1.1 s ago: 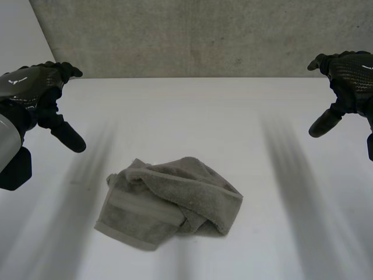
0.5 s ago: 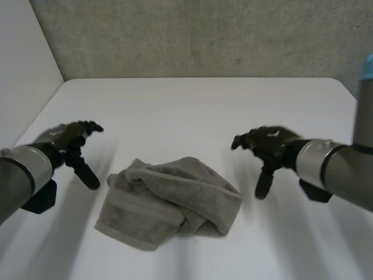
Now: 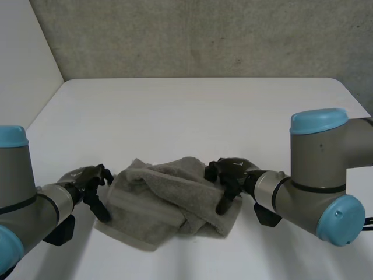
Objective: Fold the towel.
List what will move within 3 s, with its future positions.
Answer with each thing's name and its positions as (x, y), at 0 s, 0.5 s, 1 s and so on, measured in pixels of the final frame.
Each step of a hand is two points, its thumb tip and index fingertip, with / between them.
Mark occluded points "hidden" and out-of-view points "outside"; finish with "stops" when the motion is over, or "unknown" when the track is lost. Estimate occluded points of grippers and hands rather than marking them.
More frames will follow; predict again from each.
gray towel: (167, 200) (185, 79) (209, 107) (219, 169) (213, 125) (205, 109) (204, 175)
left robot hand: (106, 219)/(111, 180) (80, 86)/(85, 77) (103, 113)/(109, 87) (154, 182)/(162, 152) (138, 126)/(143, 110) (115, 100)/(118, 85) (130, 173)/(137, 157)
right robot hand: (220, 211)/(209, 178) (242, 50)/(234, 24) (245, 124)/(233, 104) (241, 192)/(224, 173) (242, 127)/(223, 105) (240, 106)/(221, 84) (249, 192)/(234, 166)

